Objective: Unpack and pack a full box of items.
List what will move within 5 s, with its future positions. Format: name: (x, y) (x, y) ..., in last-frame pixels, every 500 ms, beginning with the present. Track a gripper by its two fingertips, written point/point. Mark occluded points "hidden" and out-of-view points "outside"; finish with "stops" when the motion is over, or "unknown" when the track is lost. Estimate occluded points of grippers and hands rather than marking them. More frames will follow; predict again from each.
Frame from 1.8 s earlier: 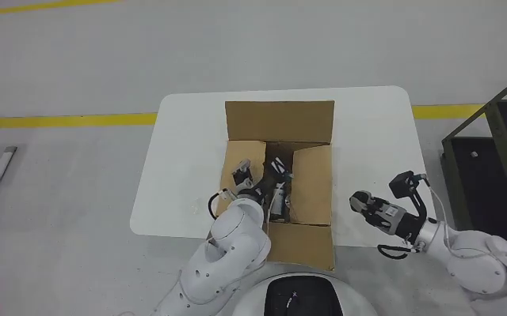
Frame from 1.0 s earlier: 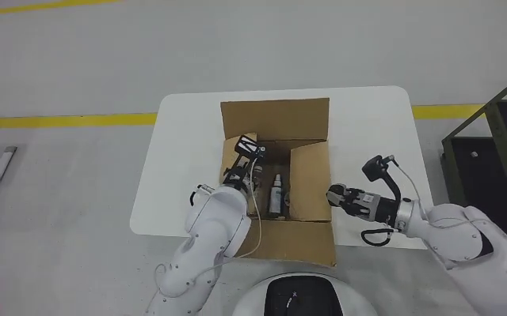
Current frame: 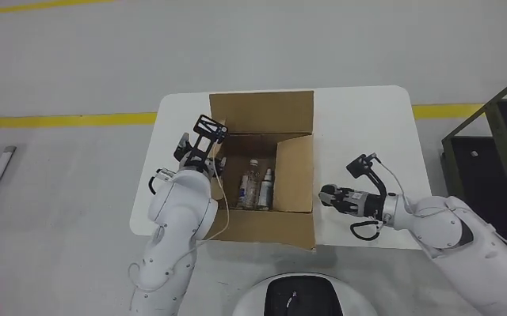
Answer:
clear plastic bottle: (251, 185) (244, 184) stops
robot's left gripper: (179, 138)/(226, 162) (166, 136)/(215, 158) (159, 136)/(210, 159) (126, 138)/(179, 155) (129, 146)/(180, 163) (148, 112)/(206, 136) (270, 146)/(317, 181) (276, 164)/(322, 183) (276, 188)/(308, 177) (272, 194)/(302, 182) (263, 191)/(294, 181)
robot's right gripper: (319, 195)/(319, 195) (319, 178)/(319, 178) (290, 183)/(290, 183) (290, 182)/(290, 182) (290, 177)/(290, 177) (320, 150)/(320, 150) (362, 162)/(362, 161) (353, 179)/(353, 179) (334, 194)/(334, 194) (325, 197)/(325, 197) (322, 196)/(322, 196)

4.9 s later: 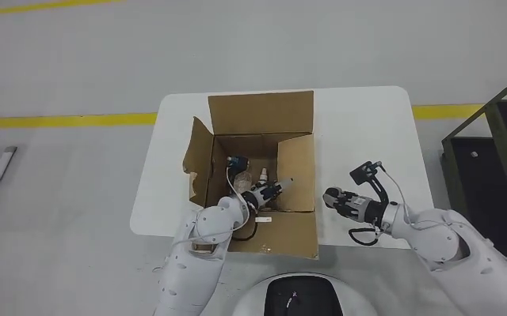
cardboard box: (261, 173) (263, 173) (265, 172) (266, 172) (266, 172) (266, 172) (269, 173) (275, 174) (278, 175) (281, 177) (281, 177)
clear plastic bottle: (242, 186) (243, 186) (244, 186) (245, 186) (245, 186) (246, 186) (247, 186) (250, 186) (254, 186) (258, 186) (258, 186)
small spray bottle: (262, 190) (265, 189) (267, 189) (270, 189) (270, 189) (269, 189) (270, 189) (273, 190) (275, 192) (278, 193) hidden
round metal flange: hidden hidden hidden (287, 190) hidden hidden (288, 190) hidden hidden (299, 197) (299, 197)
robot's left gripper: (262, 190)/(293, 179) (268, 189)/(300, 180) (276, 184)/(298, 168) (300, 168)/(320, 154) (340, 182)/(374, 178) (343, 187)/(379, 183) (341, 188)/(377, 185) (305, 177)/(338, 172) (299, 176)/(336, 176) (290, 176)/(328, 176) (285, 177)/(325, 179)
robot's right gripper: (323, 196)/(323, 196) (318, 197)/(319, 196) (316, 193)/(316, 193) (342, 178)/(343, 177) (376, 147)/(382, 151) (362, 146)/(368, 150) (351, 157)/(351, 157) (367, 164)/(368, 164) (375, 169)/(375, 170) (374, 182)/(374, 182) (386, 163)/(398, 166)

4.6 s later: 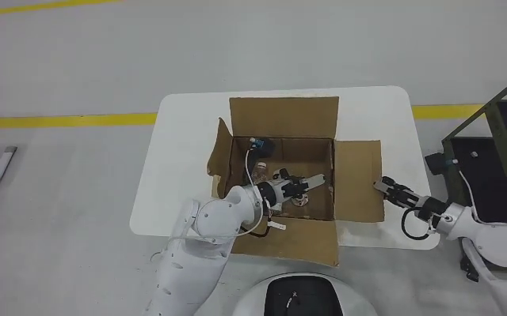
robot's left gripper: (286, 177)/(326, 179) (285, 177)/(325, 179) (273, 176)/(319, 193) (267, 180)/(312, 198) (258, 178)/(302, 190) (250, 174)/(287, 185) (248, 178)/(279, 187) (242, 180)/(277, 191) (241, 182)/(274, 193) (248, 187)/(268, 193) (253, 180)/(274, 185)
robot's right gripper: (373, 184)/(373, 184) (396, 156)/(413, 157) (407, 151)/(434, 144) (412, 150)/(412, 150) (405, 154)/(405, 154) (403, 158)/(404, 158) (400, 159)/(400, 159) (399, 160)/(399, 160) (399, 160)/(399, 160) (394, 162)/(401, 160) (383, 164)/(397, 162)

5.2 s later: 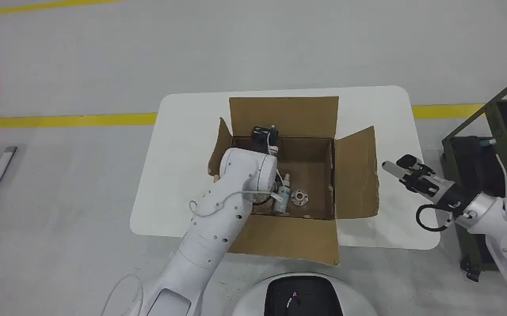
clear plastic bottle: (263, 179) (267, 150) (267, 149) (208, 96) (182, 142) (185, 175) (185, 175) (185, 175) (186, 179) (187, 183) (186, 190)
robot's left gripper: (256, 172)/(277, 178) (257, 147)/(283, 151) (258, 145)/(283, 149) (197, 92)/(226, 96) (159, 132)/(185, 137) (173, 174)/(196, 179) (173, 174)/(196, 178) (173, 174)/(196, 178) (173, 174)/(196, 178) (173, 174)/(196, 178) (175, 190)/(197, 194)
robot's right gripper: (383, 166)/(400, 164) (383, 166)/(400, 164) (384, 167)/(400, 164) (388, 167)/(399, 165) (385, 165)/(396, 163) (387, 146)/(388, 146) (360, 150)/(361, 150) (325, 165)/(325, 164) (313, 171)/(313, 170) stops

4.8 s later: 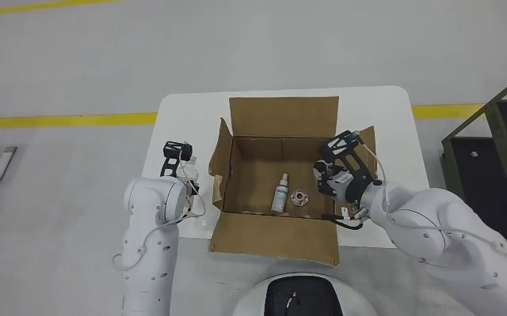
clear plastic bottle: (187, 185) (185, 197) (188, 200) stops
robot's left gripper: (175, 182)/(197, 186) (169, 189)/(191, 192) (175, 195)/(195, 197) (168, 196)/(208, 200) (159, 187)/(204, 189) (148, 181)/(195, 180) stops
robot's right gripper: (313, 171)/(313, 170) (313, 171)/(313, 170) (313, 171)/(313, 170) (313, 171)/(313, 170) (313, 171)/(313, 171) (297, 173)/(297, 172) (298, 172)/(298, 172) (294, 185)/(294, 185) (282, 180)/(303, 184) (267, 181)/(312, 187) (257, 189)/(297, 191)

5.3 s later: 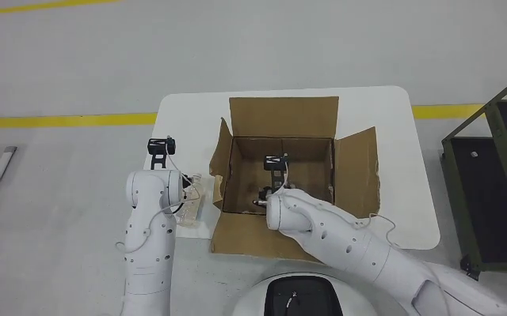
small spray bottle: hidden hidden (276, 194) (273, 181) (290, 161) (304, 141) (340, 131) (393, 126) (401, 166) (397, 208) (385, 214)
robot's right gripper: (257, 190)/(295, 193) (256, 192)/(297, 195) (268, 193)/(286, 195) (271, 180)/(280, 182) (293, 152)/(302, 154) (294, 152)/(304, 154) (347, 116)/(359, 115) (397, 126)/(411, 125) (418, 143)/(431, 142) (386, 214)/(396, 211) (377, 215)/(387, 212)

